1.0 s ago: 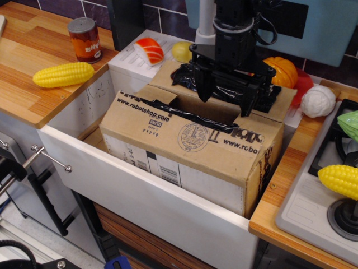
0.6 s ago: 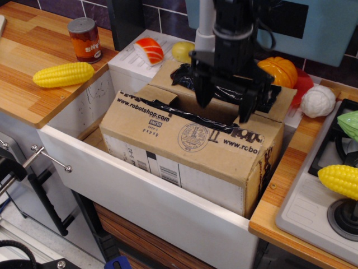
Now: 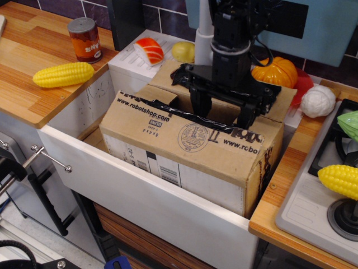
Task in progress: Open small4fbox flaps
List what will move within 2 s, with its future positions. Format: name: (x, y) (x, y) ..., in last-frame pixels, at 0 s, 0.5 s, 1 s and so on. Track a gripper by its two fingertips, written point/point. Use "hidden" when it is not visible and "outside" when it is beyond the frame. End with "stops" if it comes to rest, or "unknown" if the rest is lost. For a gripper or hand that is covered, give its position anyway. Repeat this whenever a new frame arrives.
cardboard box with flaps: (196, 136) (195, 136) (192, 136) (189, 138) (187, 145)
black robot gripper: (201, 119)/(241, 133) (194, 122)/(238, 137) (180, 136)/(228, 152) (169, 164)/(219, 180) (167, 188)/(217, 205)

